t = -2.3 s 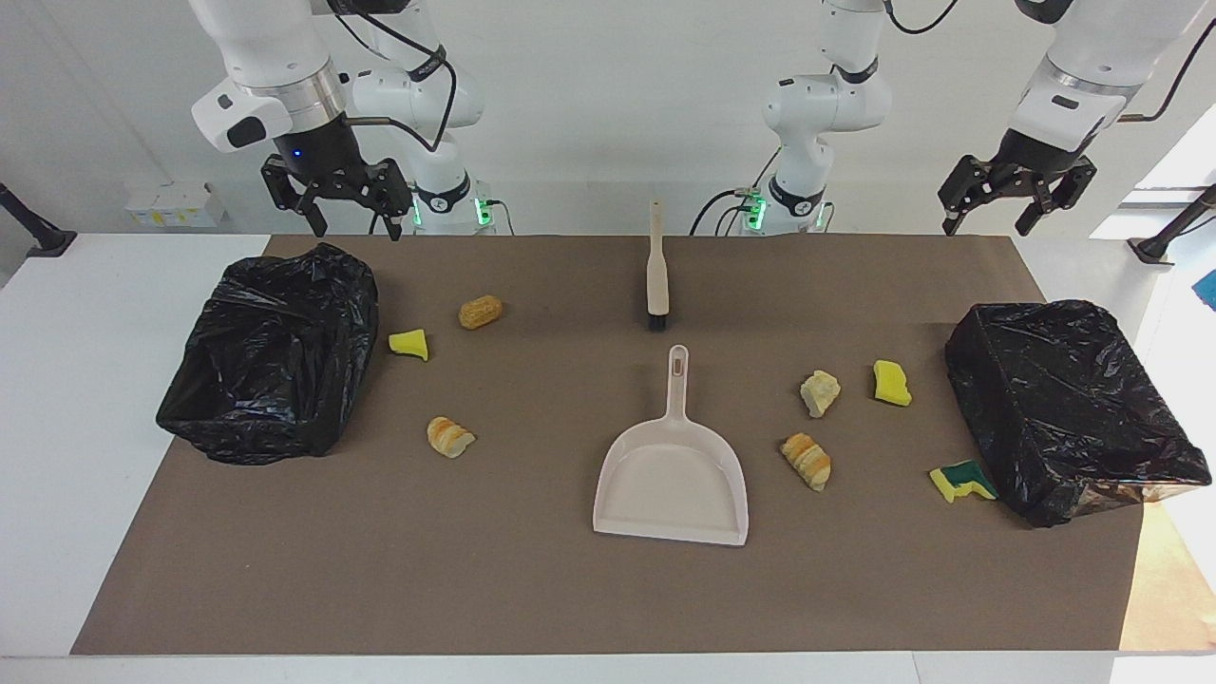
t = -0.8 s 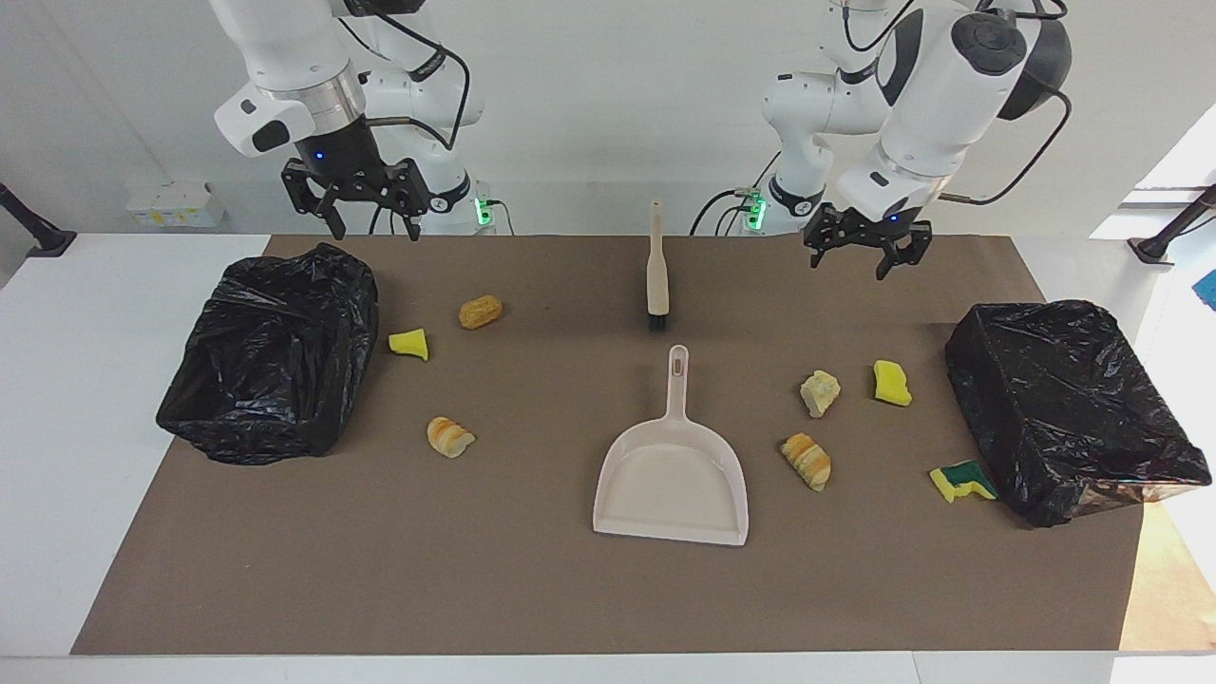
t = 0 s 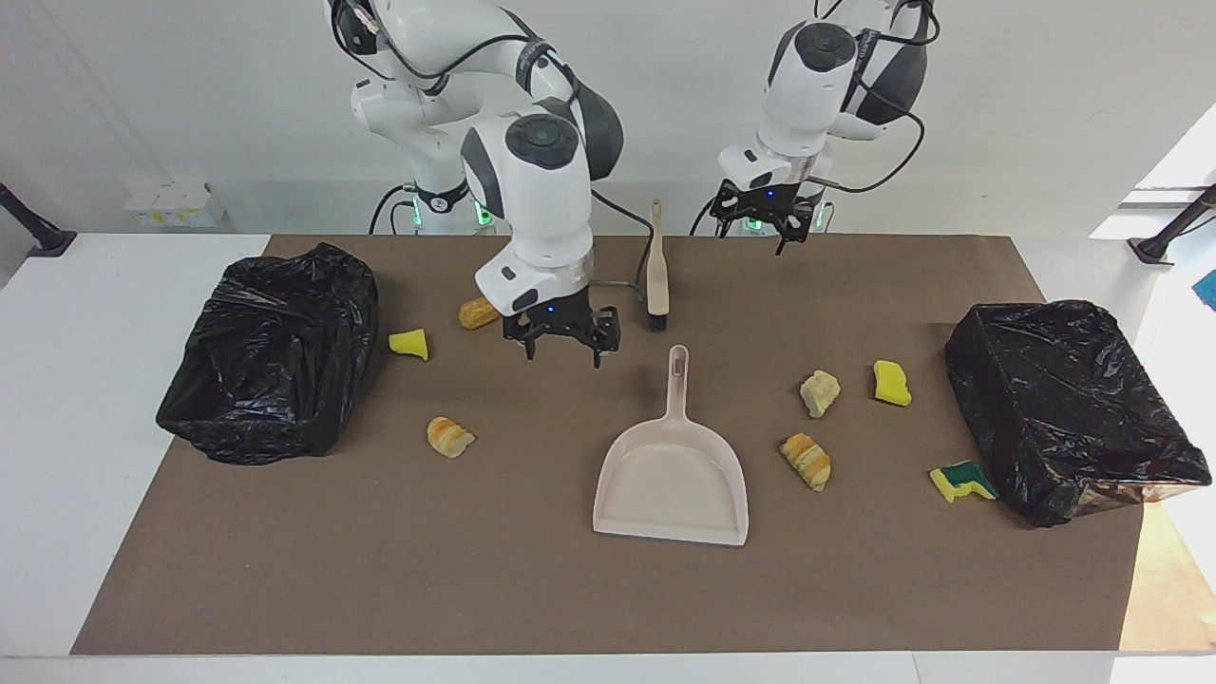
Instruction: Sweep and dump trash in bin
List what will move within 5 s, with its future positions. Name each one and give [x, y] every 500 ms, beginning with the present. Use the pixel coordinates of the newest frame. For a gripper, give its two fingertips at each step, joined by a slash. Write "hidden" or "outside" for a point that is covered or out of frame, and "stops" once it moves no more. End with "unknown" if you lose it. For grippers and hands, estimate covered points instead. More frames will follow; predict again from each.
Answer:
beige dustpan: [671, 471] [671, 471] [671, 471] [671, 471] [671, 471] [668, 472] [651, 477] [611, 482] [579, 477] [566, 469] [572, 459]
beige hand brush: [657, 274] hidden hidden hidden hidden hidden [743, 290] [855, 321] [955, 391] [984, 452] [917, 445]
green and yellow sponge piece: [961, 481] [961, 481] [961, 481] [961, 481] [961, 481] [961, 481] [961, 481] [961, 481] [961, 481] [958, 480] [899, 469]
robot's left gripper: [724, 236]/[775, 251] [672, 237]/[718, 250] [634, 231]/[676, 241] [631, 234]/[668, 242] [638, 239]/[663, 242] [662, 242]/[674, 243] [720, 248]/[734, 247] [818, 278]/[832, 275] [922, 344]/[938, 340] [965, 410]/[981, 405] [889, 402]/[904, 399]
robot's right gripper: [533, 356]/[594, 363] [609, 398]/[666, 407] [641, 398]/[697, 404] [650, 403]/[705, 406] [651, 407]/[702, 410] [666, 411]/[684, 412] [635, 417]/[654, 416] [567, 425]/[584, 416] [504, 436]/[518, 422] [504, 442]/[513, 425] [515, 438]/[522, 421]

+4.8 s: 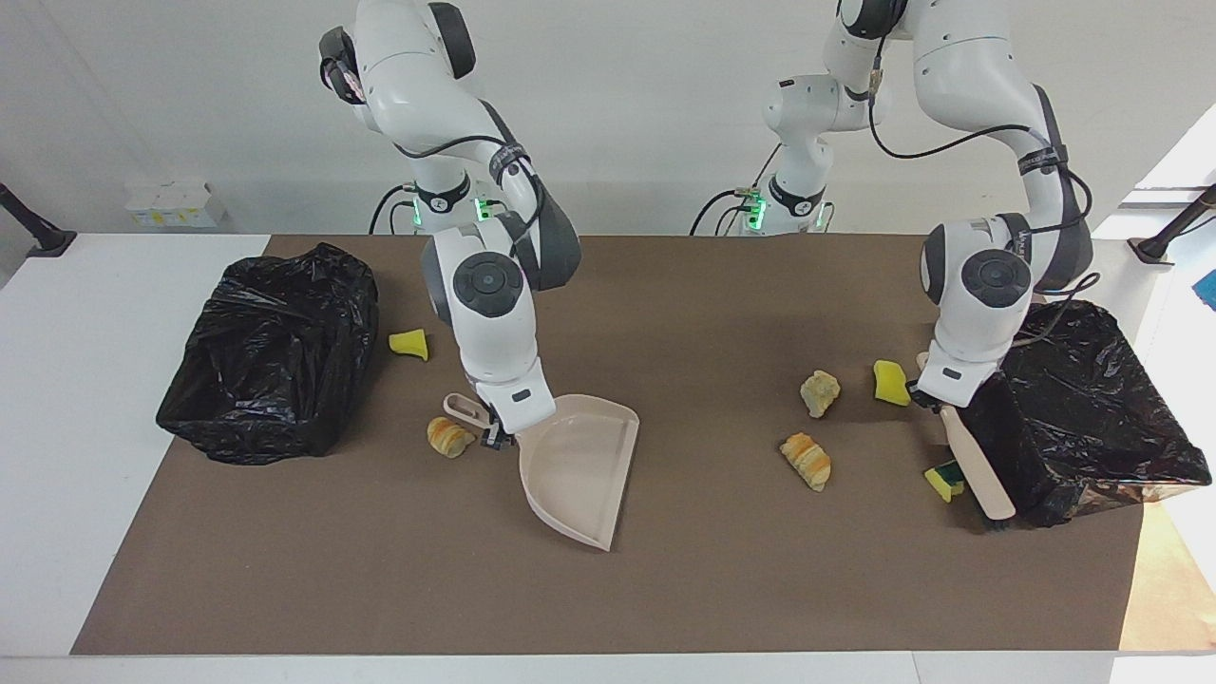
beige dustpan: [568, 462] [577, 455] [576, 448] [581, 448] stops
beige hand brush: [971, 456] [841, 427] [851, 401] [893, 371] [932, 345] [878, 364] [779, 380] [728, 393] [672, 388] [678, 391] [768, 404]
green and yellow sponge piece: [952, 479] [823, 451] [824, 423] [863, 410] [872, 412] [859, 430] [803, 459] [768, 471] [732, 448] stops
yellow sponge piece: [891, 382] [891, 382] [891, 382] [891, 382] [891, 382] [866, 394] [762, 410] [707, 431] [654, 430] [650, 455] [664, 459]
pale bread chunk: [819, 391] [817, 393] [815, 389] [817, 389] [817, 389] [814, 390] [727, 401] [674, 406] [632, 396] [619, 399] [619, 401]
striped croissant piece: [806, 460] [782, 460] [754, 458] [754, 458] [754, 458] [754, 458] [754, 458] [726, 479] [712, 483] stops
robot's left gripper: [935, 409]/[950, 405] [814, 377]/[829, 376] [824, 349]/[840, 347] [860, 327]/[873, 321] [896, 318]/[906, 311] [840, 332]/[852, 326] [744, 347]/[756, 343] [689, 358]/[702, 355] [631, 350]/[644, 348] [650, 353]/[664, 350] [745, 359]/[758, 355]

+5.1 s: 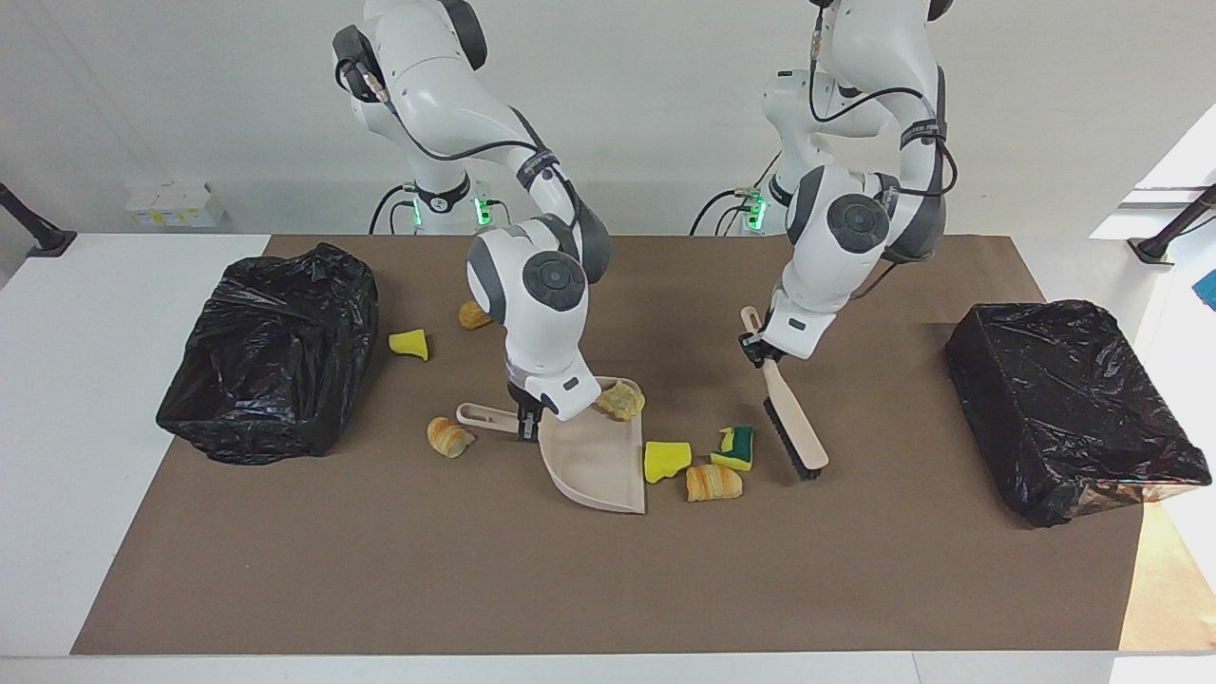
beige dustpan: [583, 443] [583, 443] [579, 445] [576, 447] [576, 447] [576, 447] [575, 447] [572, 448] [570, 450] [562, 454] [545, 459]
beige hand brush: [788, 407] [755, 437] [667, 439] [634, 411] [693, 416] [725, 454] [666, 451] [650, 411] [710, 415] [737, 393] [687, 358]
green and yellow sponge piece: [732, 448] [722, 448] [631, 448] [602, 432] [610, 452] [610, 452] [605, 450] [591, 439] [590, 446] [581, 452] [564, 457]
yellow sponge piece: [667, 460] [659, 459] [582, 454] [560, 443] [570, 447] [570, 447] [567, 444] [560, 433] [559, 438] [550, 442] [532, 445]
pale bread chunk: [619, 401] [619, 401] [617, 405] [603, 403] [604, 405] [604, 405] [604, 404] [601, 403] [599, 406] [591, 411] [576, 415]
striped croissant piece: [712, 483] [708, 485] [660, 512] [634, 498] [654, 513] [653, 512] [622, 495] [589, 474] [597, 489] [586, 494] [565, 501]
robot's left gripper: [757, 365]/[770, 361] [729, 396]/[743, 394] [649, 394]/[663, 395] [627, 362]/[641, 364] [684, 367]/[698, 368] [712, 408]/[726, 409] [666, 405]/[680, 409] [655, 362]/[669, 367] [711, 372]/[725, 375] [734, 341]/[749, 341] [668, 314]/[681, 314]
robot's right gripper: [525, 436]/[527, 419] [525, 436]/[527, 419] [522, 437]/[524, 420] [519, 438]/[522, 420] [518, 438]/[521, 421] [518, 438]/[520, 421] [517, 438]/[520, 421] [515, 439]/[518, 422] [515, 439]/[518, 422] [502, 442]/[506, 425] [490, 444]/[495, 427]

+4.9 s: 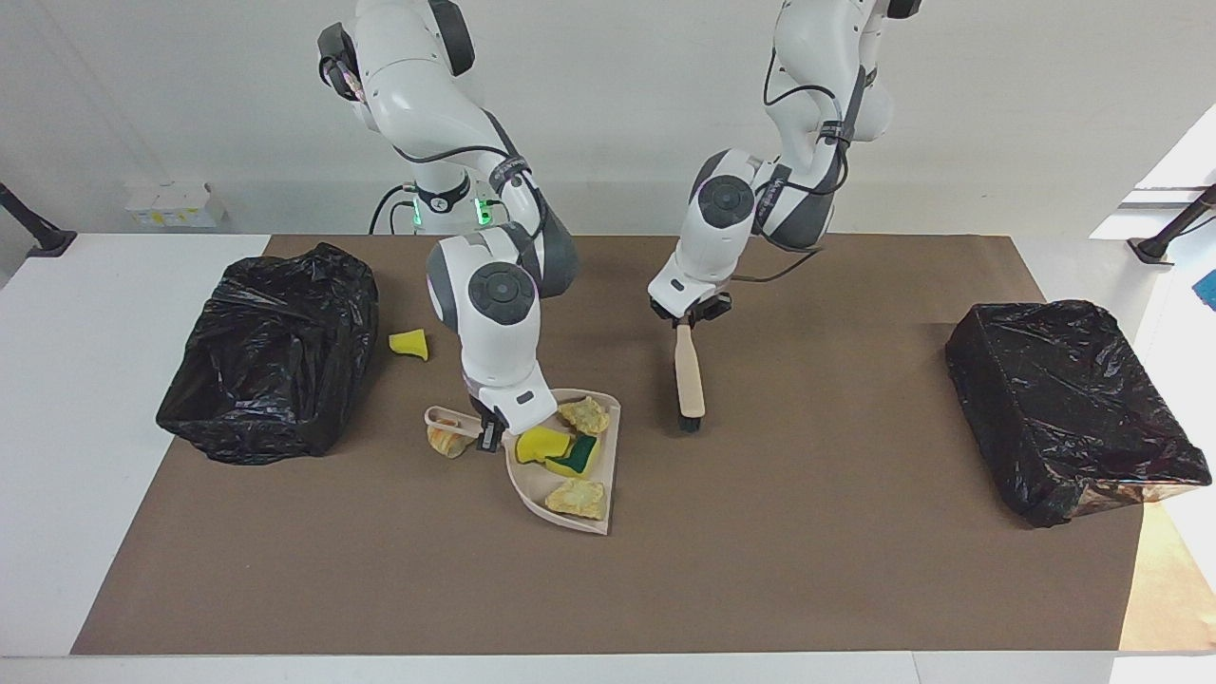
beige dustpan: [555, 458] [504, 456] [394, 396] [280, 327] [248, 310] [237, 308] [233, 301] [229, 289] [217, 271] [225, 272] [287, 314]
beige hand brush: [688, 367] [683, 331] [674, 319] stops
green and yellow sponge piece: [574, 456] [524, 454] [419, 398] [303, 330] [271, 314] [261, 319] [277, 323] [306, 328] [317, 331] stops
yellow sponge piece: [541, 445] [491, 441] [383, 385] [269, 317] [237, 301] [227, 295] [246, 298] [277, 304] [291, 308] [282, 331] [276, 344]
pale bread chunk: [585, 414] [539, 412] [436, 352] [322, 288] [290, 279] [287, 283] [300, 290] [315, 302] [320, 312] [313, 318] [310, 319]
striped croissant piece: [576, 500] [521, 500] [407, 445] [290, 369] [258, 348] [243, 351] [264, 356] [300, 364] [313, 367] [313, 367] hidden
robot's left gripper: [674, 325]/[688, 326] [663, 296]/[676, 295] [654, 287]/[667, 286] [655, 295]/[699, 291] [723, 333]/[772, 328] [819, 357]/[875, 355] [894, 315]/[955, 319] [891, 300]/[953, 303] [895, 281]/[958, 282] [897, 274]/[960, 275] [903, 271]/[966, 272]
robot's right gripper: [493, 444]/[497, 426] [430, 440]/[437, 422] [311, 383]/[319, 364] [195, 311]/[204, 294] [173, 292]/[183, 277] [163, 279]/[174, 264] [173, 257]/[184, 242] [167, 240]/[179, 225] [145, 220]/[159, 206] [148, 215]/[164, 201] [222, 254]/[243, 245]

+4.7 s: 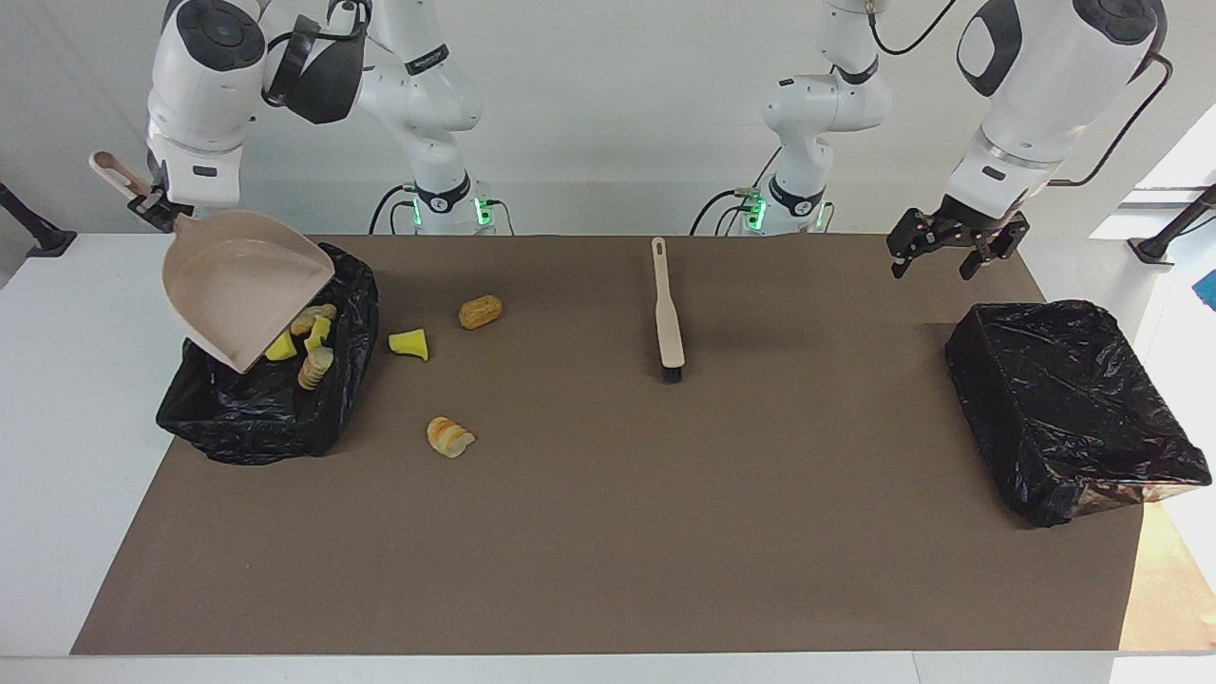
beige dustpan: [234, 277] [313, 331] [401, 404] [512, 476] [611, 489] [672, 478] [690, 475] stops
robot's right gripper: [164, 227]/[181, 215] [265, 264]/[288, 257] [378, 336]/[400, 333] [499, 415]/[520, 414] [602, 427]/[621, 427] [651, 412]/[671, 410] [668, 415]/[687, 413] [671, 413]/[690, 411] [666, 413]/[693, 412] [657, 391]/[702, 389] [650, 319]/[706, 315]

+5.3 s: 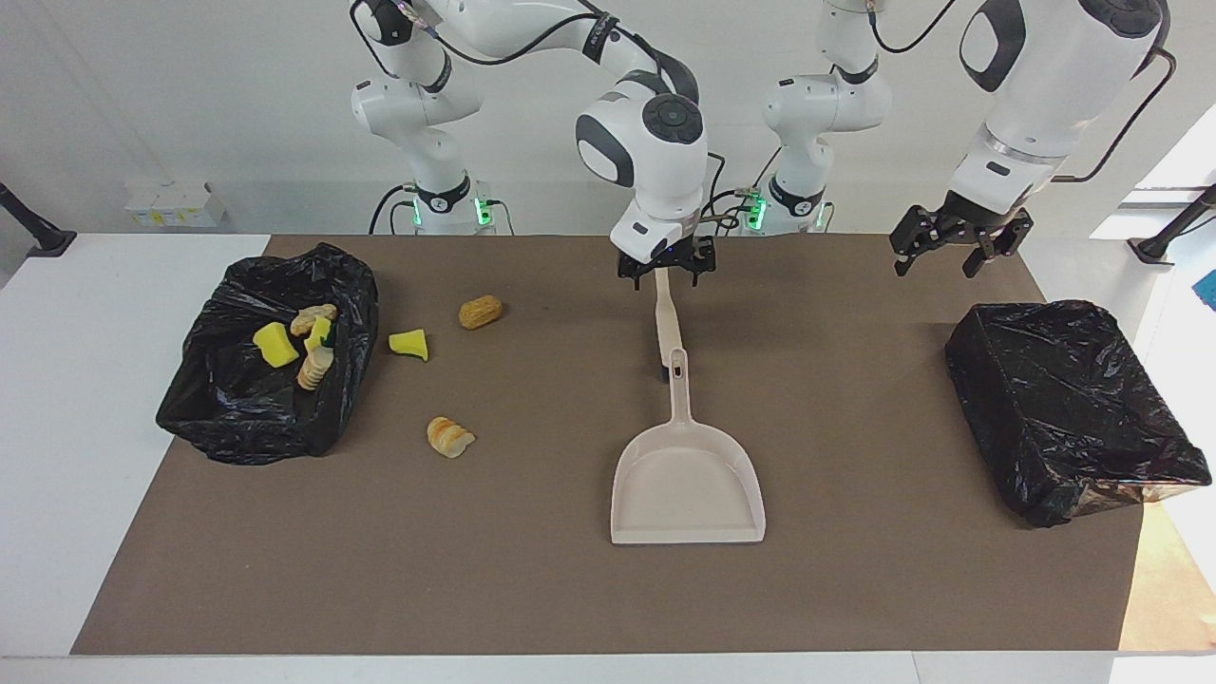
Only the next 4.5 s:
beige hand brush: [667, 317] [667, 317] [667, 317] [668, 317] [651, 310] [584, 305] [496, 311] [425, 315] [403, 290] [408, 288]
robot's left gripper: [903, 271]/[966, 272] [903, 271]/[966, 272] [903, 271]/[966, 271] [903, 271]/[966, 271] [903, 271]/[966, 271] [891, 275]/[954, 273] [787, 301]/[850, 306] [684, 369]/[739, 373] [662, 387]/[715, 389] [655, 385]/[690, 385]
robot's right gripper: [639, 288]/[691, 285] [633, 269]/[679, 265] [631, 267]/[676, 263] [643, 267]/[673, 264] [652, 266]/[665, 265] [573, 230]/[587, 232] [505, 245]/[519, 249] [442, 255]/[455, 261] [424, 234]/[437, 240] [424, 229]/[436, 235]

